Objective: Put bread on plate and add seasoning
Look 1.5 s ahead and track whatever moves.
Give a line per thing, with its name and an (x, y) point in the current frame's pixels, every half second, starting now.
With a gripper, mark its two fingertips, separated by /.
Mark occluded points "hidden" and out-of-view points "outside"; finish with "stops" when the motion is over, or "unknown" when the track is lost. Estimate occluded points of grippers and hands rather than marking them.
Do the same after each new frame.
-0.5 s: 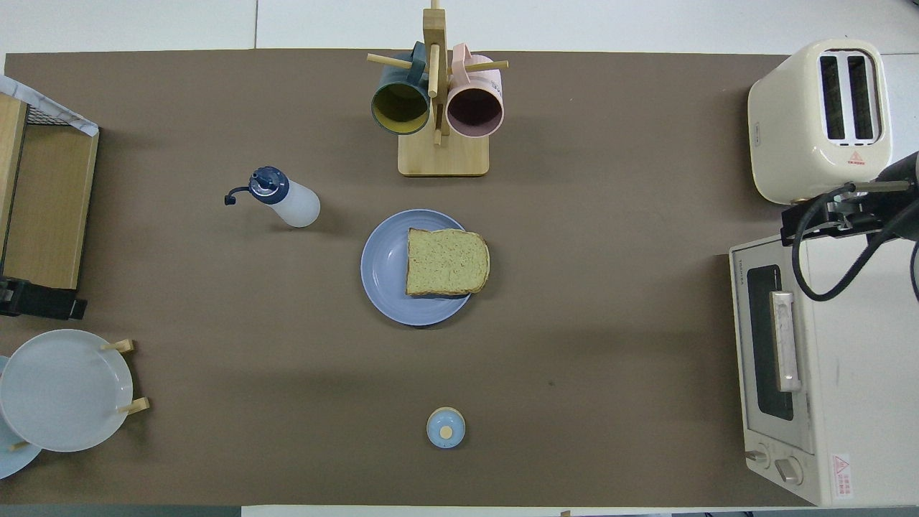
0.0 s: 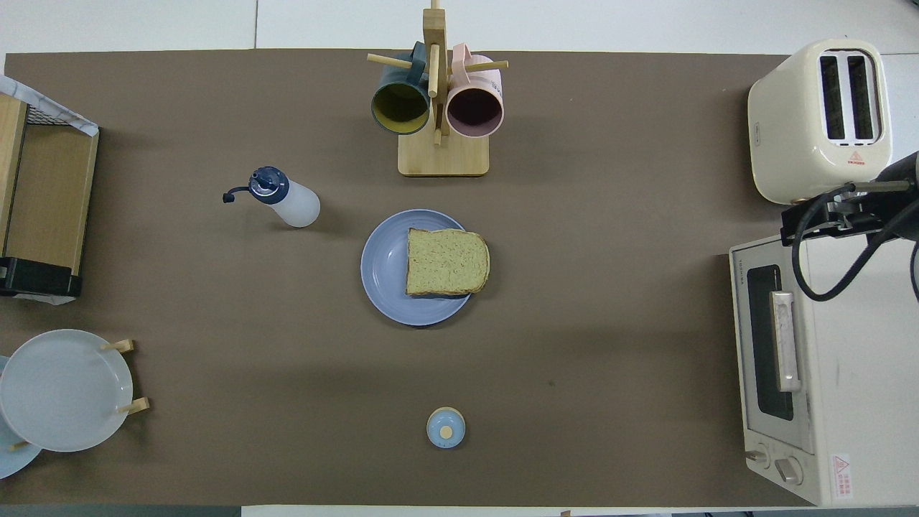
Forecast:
robot's left gripper: (69, 285)/outside (64, 244)/outside (85, 237)/(3, 236) (92, 240)/(13, 241)

